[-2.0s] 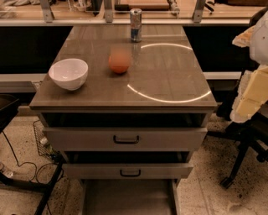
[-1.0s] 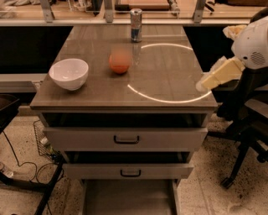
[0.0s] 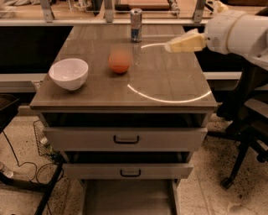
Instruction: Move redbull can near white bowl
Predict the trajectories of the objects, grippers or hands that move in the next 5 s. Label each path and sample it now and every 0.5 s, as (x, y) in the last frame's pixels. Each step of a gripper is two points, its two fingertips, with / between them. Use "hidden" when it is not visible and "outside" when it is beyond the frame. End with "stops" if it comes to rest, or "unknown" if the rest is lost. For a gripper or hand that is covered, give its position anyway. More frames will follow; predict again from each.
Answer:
robot gripper: (167, 47)/(216, 3) (168, 40)/(219, 1) (161, 35)/(209, 0) (150, 31)/(193, 1) (139, 28)/(177, 1) (132, 27)/(169, 1) (126, 27)/(162, 4) (122, 27)/(156, 7) (119, 28)/(153, 11) (119, 28)/(149, 14) (121, 26)/(144, 18)

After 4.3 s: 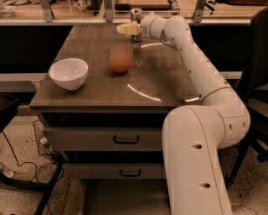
Red Bull can: (136, 25) (136, 25) (134, 26) (132, 26) (131, 26) (130, 26) (134, 22) (140, 16) (149, 10) (160, 9) (173, 17)
robot gripper: (119, 29)/(151, 13) (120, 27)/(146, 17) (123, 25)/(140, 19) (125, 24)/(136, 20) (124, 25)/(134, 20) (124, 25)/(134, 20) (126, 20)/(137, 15) (132, 13)/(143, 9) (141, 7)/(151, 3) (152, 6)/(162, 2) (165, 14)/(176, 10)

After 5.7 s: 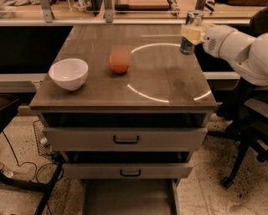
Red Bull can: (191, 33) (192, 44) (188, 51) (180, 54) (169, 58) (158, 61) (147, 63) (146, 65) stops
robot gripper: (183, 30)/(196, 26) (184, 42)/(197, 37) (180, 50)/(193, 43) (172, 55)/(185, 47) (161, 59)/(173, 50) (150, 63)/(162, 53) (139, 66)/(152, 54) (139, 67)/(151, 56) (139, 67)/(152, 57) (139, 66)/(151, 57) (137, 66)/(150, 57)

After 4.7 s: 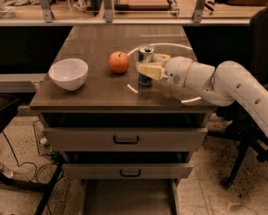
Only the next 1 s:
robot gripper: (138, 66)/(151, 57) (136, 69)/(151, 56) (131, 78)/(155, 52)

